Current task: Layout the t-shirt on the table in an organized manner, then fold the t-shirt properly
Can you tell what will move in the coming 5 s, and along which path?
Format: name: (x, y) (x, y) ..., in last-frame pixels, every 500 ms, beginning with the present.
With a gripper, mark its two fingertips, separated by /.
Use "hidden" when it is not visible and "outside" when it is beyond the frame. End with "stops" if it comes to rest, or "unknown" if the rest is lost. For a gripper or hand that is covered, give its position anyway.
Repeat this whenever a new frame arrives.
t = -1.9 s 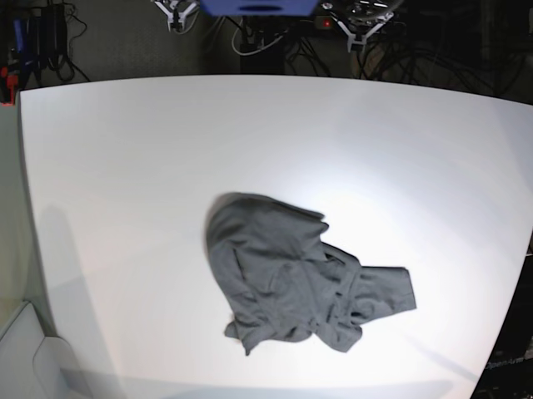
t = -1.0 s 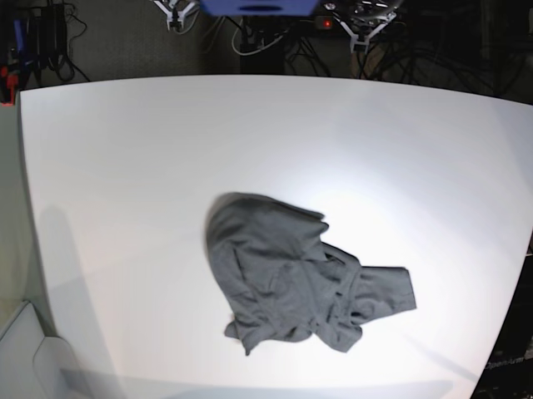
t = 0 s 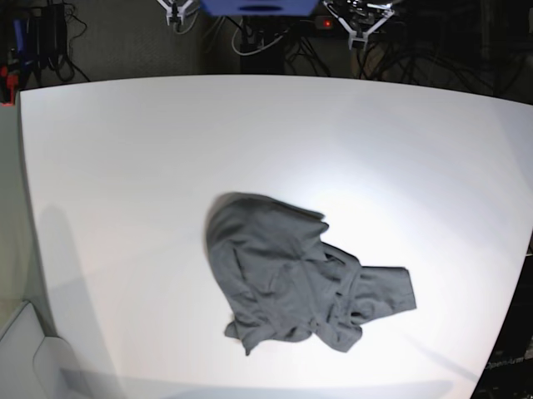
robot's left gripper: (350, 15)/(350, 15) (362, 4)/(362, 4) outside (394, 33)/(394, 33) (404, 71)/(403, 71) (414, 114)/(414, 114) (413, 117)/(412, 117) (414, 127)/(414, 127) (418, 150)/(418, 150) (442, 183)/(441, 183) (461, 185)/(461, 185)
robot's right gripper: outside outside outside (116, 40)/(114, 40) (124, 88)/(123, 88) (123, 143)/(121, 144) (154, 149)/(153, 149) (153, 184)/(151, 185) (148, 213)/(146, 214) (196, 238)/(195, 239) (263, 266)/(255, 269)

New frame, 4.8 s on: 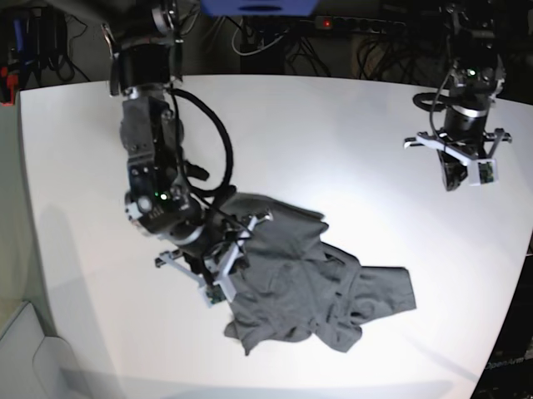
dark grey t-shirt: (295, 275) (295, 275) (295, 275) (295, 275) (295, 275) (295, 275) (295, 276) (295, 276) (293, 278) (290, 281) (249, 258)
robot's left gripper: (447, 187)/(447, 187) (480, 182)/(477, 183) (488, 179)/(468, 184) (487, 171)/(466, 176) (499, 168)/(479, 173) (499, 167)/(478, 172) (496, 164)/(476, 170) (496, 164)/(476, 170) (495, 168)/(475, 174) (497, 173)/(476, 179) (498, 171)/(478, 178)
robot's right gripper: (244, 259)/(235, 263) (311, 263)/(303, 268) (300, 281)/(291, 284) (358, 266)/(335, 280) (334, 264)/(312, 276) (329, 258)/(308, 269) (315, 252)/(294, 262) (304, 256)/(303, 257) (309, 299)/(308, 300) (228, 289)/(226, 290) (141, 266)/(139, 266)

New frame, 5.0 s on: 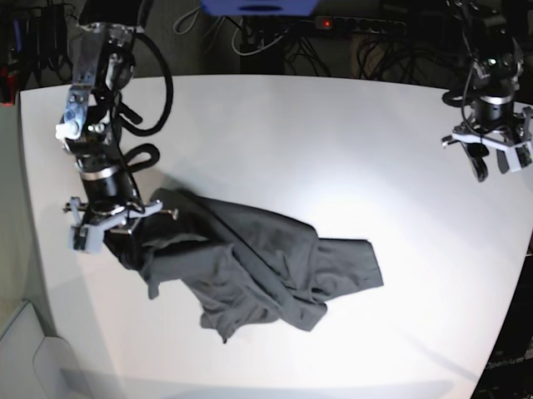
dark grey t-shirt: (249, 258) (236, 245) stops
robot's left gripper: (498, 171)/(478, 178) (497, 171)/(477, 177) (465, 240)/(442, 244) (320, 318)/(298, 318) (301, 318)/(281, 322) (277, 300)/(257, 304) (272, 305)/(252, 308) (278, 301)/(259, 306) (278, 300)/(259, 305) (271, 296)/(271, 296) (238, 297)/(237, 298)
robot's right gripper: (141, 266)/(139, 266) (103, 226)/(96, 222) (114, 215)/(90, 204) (106, 212)/(82, 202) (107, 213)/(82, 203) (105, 213)/(80, 204) (104, 215)/(80, 206) (105, 215)/(80, 206) (105, 214)/(80, 205) (105, 204)/(81, 195) (156, 228)/(127, 229)

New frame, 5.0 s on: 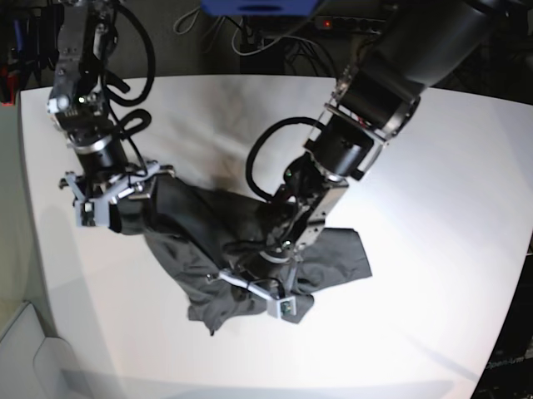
dark grey t-shirt: (234, 244) (234, 244) (234, 244) (234, 244) (234, 243) (234, 242) (234, 236) (233, 230) stops
robot's left gripper: (241, 298)/(240, 298) (272, 299)/(237, 306) (335, 306)/(303, 322) (387, 299)/(357, 316) (385, 294)/(355, 311) (384, 294)/(354, 311) (365, 294)/(333, 308) (323, 264)/(290, 274) (282, 252)/(244, 257) (284, 253)/(247, 257) (290, 248)/(272, 250)
robot's right gripper: (153, 224)/(124, 225) (168, 257)/(133, 259) (212, 267)/(179, 275) (237, 259)/(205, 269) (225, 257)/(207, 262) (249, 242)/(247, 243) (266, 159)/(264, 160) (273, 139)/(254, 151) (254, 134)/(235, 146) (241, 145)/(222, 157) (242, 150)/(222, 162)

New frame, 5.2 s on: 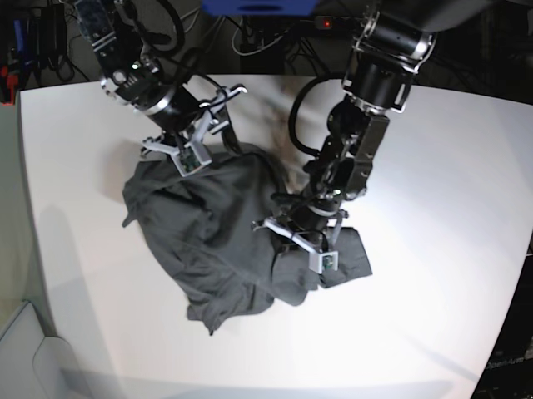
dark grey t-shirt: (233, 230) (237, 229) (241, 228) (261, 216) (288, 195) (301, 185) (301, 185) (301, 185) (301, 185) (296, 186) (281, 188)
robot's left gripper: (285, 248)/(275, 249) (289, 235)/(281, 236) (299, 237)/(298, 237) (360, 219)/(359, 219) (403, 139)/(402, 140) (412, 134)/(411, 134) (412, 143)/(411, 143) stops
robot's right gripper: (241, 150)/(222, 162) (241, 150)/(222, 162) (242, 150)/(223, 161) (242, 150)/(223, 161) (242, 167)/(222, 179) (264, 211)/(257, 216) (270, 217)/(247, 230) (268, 220)/(238, 236) (268, 227)/(237, 243) (255, 224)/(240, 231) (158, 255)/(156, 256)

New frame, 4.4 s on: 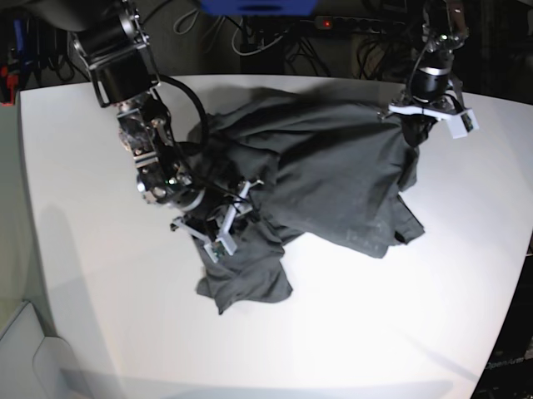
dark grey t-shirt: (300, 185) (285, 188) (269, 190) (262, 191) (266, 183) (270, 175) (272, 173) (272, 173) (271, 173) (250, 188) (217, 211)
robot's left gripper: (412, 145)/(411, 146) (411, 145)/(410, 145) (410, 123)/(409, 124) (410, 122)/(409, 122) (408, 109)/(407, 110) (415, 101)/(415, 102) (432, 94)/(414, 111) (440, 108)/(421, 125) (441, 113)/(421, 130) (441, 119)/(422, 136) (441, 119)/(422, 136)
robot's right gripper: (258, 216)/(236, 227) (197, 252)/(195, 252) (86, 240)/(84, 240) (72, 216)/(69, 215) (53, 196)/(37, 188) (146, 227)/(125, 233) (180, 242)/(158, 252) (219, 266)/(200, 277) (205, 264)/(188, 272) (161, 276)/(159, 277) (76, 313)/(74, 313)

